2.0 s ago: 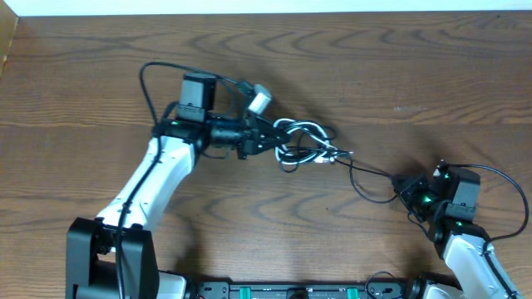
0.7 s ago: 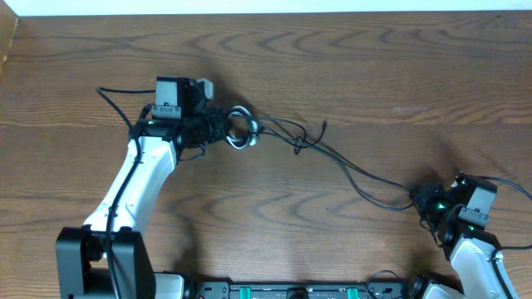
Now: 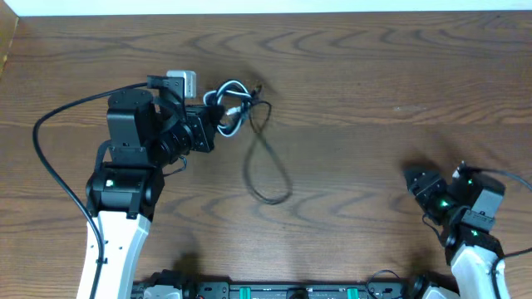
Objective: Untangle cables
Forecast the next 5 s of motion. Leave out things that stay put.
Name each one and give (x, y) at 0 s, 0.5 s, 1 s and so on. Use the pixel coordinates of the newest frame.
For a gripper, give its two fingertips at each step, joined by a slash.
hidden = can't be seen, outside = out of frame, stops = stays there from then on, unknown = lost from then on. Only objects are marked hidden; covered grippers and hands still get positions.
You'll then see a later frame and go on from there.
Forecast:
white cable: (229, 106) (262, 122) (297, 141) (300, 157) (305, 165) (299, 159) (286, 161) (282, 151) (283, 138) (297, 150) (303, 156)
black cable: (255, 141) (266, 156) (285, 171) (287, 179) (287, 184) (287, 191) (290, 195) (291, 190) (284, 171) (288, 178) (291, 181)
robot's left gripper: (221, 109)/(223, 109) (251, 121)/(252, 122) (294, 142)/(296, 144) (290, 156)/(291, 157) (295, 162)/(296, 163) (290, 158)/(292, 159) (274, 158)/(275, 159) (272, 147)/(274, 148) (276, 137)/(278, 138) (292, 150)/(293, 152) (293, 155)/(294, 156)
robot's right gripper: (408, 168)/(417, 182) (367, 170)/(374, 175) (338, 183)/(348, 176) (327, 190)/(337, 167) (320, 184)/(329, 163) (321, 173)/(321, 173) (325, 171)/(325, 171) (334, 174)/(334, 174) (329, 182)/(332, 177) (325, 189)/(332, 177) (325, 188)/(334, 165)

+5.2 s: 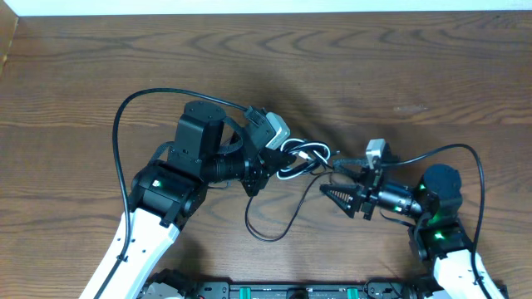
white cable: (304, 157) (306, 161) (296, 158) (287, 155) (285, 155) (296, 159) (299, 168) (301, 165) (302, 159) (304, 155) (308, 157)
black cable: (291, 182) (280, 199) (275, 195) (270, 190) (269, 190) (274, 194) (277, 192) (278, 187) (280, 179) stops
robot's left gripper: (294, 156)/(295, 158) (295, 159)/(297, 161) (289, 162)/(291, 164) (274, 151)/(275, 152) (276, 154)/(278, 156) (290, 157)/(291, 159) (300, 161)/(301, 163) (311, 170)/(311, 172) (318, 176)/(319, 178) (320, 172)/(323, 182) (319, 162)/(334, 195)
robot's right gripper: (322, 186)/(331, 165) (305, 192)/(305, 192) (305, 189)/(305, 189) (306, 200)/(307, 198) (303, 199)/(312, 185) (315, 171)/(316, 188) (327, 153)/(322, 173) (328, 152)/(323, 171) (318, 163)/(318, 163) (322, 161)/(322, 161) (325, 162)/(325, 162)

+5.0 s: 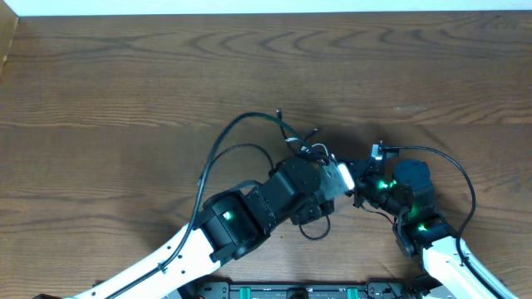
white cable: (308, 157) (308, 157) (309, 156) (314, 156) (320, 155) (298, 150) (296, 156) (308, 166) (313, 170) (329, 145) (337, 130)
black cable: (282, 176) (282, 176) (282, 176) (283, 176) (285, 175) (277, 172) (277, 176) (282, 179) (281, 178) (294, 162) (304, 152)
robot's left gripper: (319, 162)/(334, 195) (316, 175)/(339, 192) (324, 181)/(325, 182) (302, 159)/(304, 160) (281, 140)/(283, 141) (284, 136)/(286, 137) (285, 137)/(287, 138) (313, 162)/(315, 163) (324, 172)/(325, 174) (331, 195)/(332, 197) (321, 187)/(322, 188)
robot's right gripper: (325, 162)/(325, 162) (325, 162)/(325, 162) (326, 163)/(326, 163) (326, 167)/(326, 167) (325, 174)/(325, 174) (320, 173)/(324, 178) (318, 177)/(334, 165) (324, 163)/(347, 147) (315, 158)/(341, 149) (333, 120)/(367, 112) (332, 118)/(370, 103)

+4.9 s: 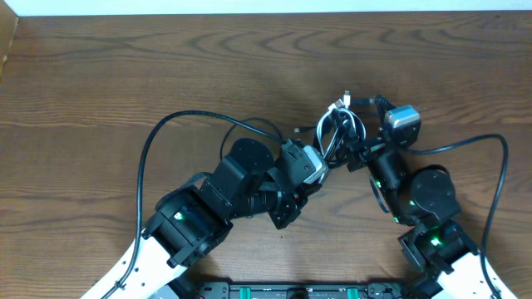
white cable: (339, 129) (329, 135) (330, 133) (332, 131) (327, 141) (322, 145) (324, 146) (311, 167) (290, 179) stops
black cable: (305, 151) (302, 155) (302, 155) (303, 154) (305, 161) (303, 161) (300, 166) (295, 174) stops
robot's left gripper: (321, 186)/(322, 188) (320, 182)/(321, 184) (316, 182)/(319, 187) (316, 184)/(317, 186) (258, 137)/(293, 149) (242, 133)/(278, 125) (263, 133)/(296, 147) (265, 134)/(293, 150) (271, 139)/(297, 154) (235, 138)/(267, 142) (234, 139)/(266, 141)
robot's right gripper: (336, 111)/(373, 99) (321, 133)/(356, 113) (334, 116)/(373, 102) (332, 121)/(370, 106) (330, 125)/(367, 110) (326, 131)/(363, 115) (325, 135)/(361, 121) (324, 136)/(359, 121) (324, 147)/(358, 136) (328, 185)/(352, 192) (309, 174)/(332, 182)

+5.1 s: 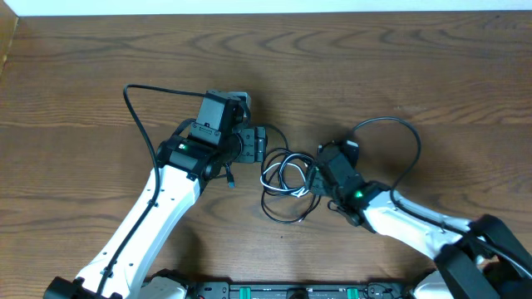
white cable: (290, 177) (290, 168) (303, 156) (331, 161) (322, 161) (309, 156) (291, 144) (272, 131) (245, 114) (255, 117) (269, 123)
black cable: (292, 175) (290, 171) (298, 166) (323, 169) (319, 165) (313, 159) (307, 153) (300, 146) (270, 136) (264, 145) (267, 152)
robot's left gripper: (234, 139)/(266, 141) (233, 141)/(265, 143) (233, 144)/(265, 146) (264, 134)/(296, 153) (280, 146)/(307, 171) (285, 142)/(290, 145) (275, 138)/(297, 148) (247, 130)/(248, 130) (215, 109)/(217, 109) (236, 110)/(238, 110) (261, 119)/(262, 121)
robot's right gripper: (309, 169)/(331, 176) (315, 162)/(317, 162) (334, 149)/(334, 149) (360, 157)/(360, 157) (344, 140)/(345, 139) (339, 146)/(340, 146) (339, 144)/(340, 144) (347, 137)/(347, 137) (339, 148)/(369, 132) (319, 137)/(334, 140) (281, 125)/(297, 140)

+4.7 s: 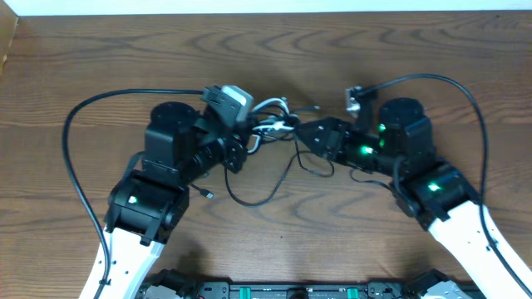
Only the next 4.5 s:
white cable: (266, 123) (271, 122) (273, 118) (266, 103) (266, 103) (288, 121) (292, 135) (268, 125) (255, 141) (262, 149)
black cable: (268, 150) (267, 154) (267, 151) (267, 132) (267, 134) (281, 149) (285, 161) (274, 151) (255, 152) (265, 151)
robot's left gripper: (254, 117)/(256, 118) (264, 117)/(265, 118) (266, 107)/(267, 109) (246, 90)/(248, 91) (232, 84)/(234, 84) (282, 106)/(284, 106) (291, 113)/(293, 113) (223, 79)/(225, 79) (161, 113)/(163, 112) (171, 117)/(176, 113)
robot's right gripper: (297, 129)/(309, 135) (281, 123)/(297, 142) (278, 131)/(294, 155) (280, 138)/(298, 152) (307, 155)/(335, 136) (296, 153)/(322, 119) (309, 148)/(309, 148) (316, 168)/(316, 168) (322, 166)/(322, 166) (335, 158)/(335, 158)

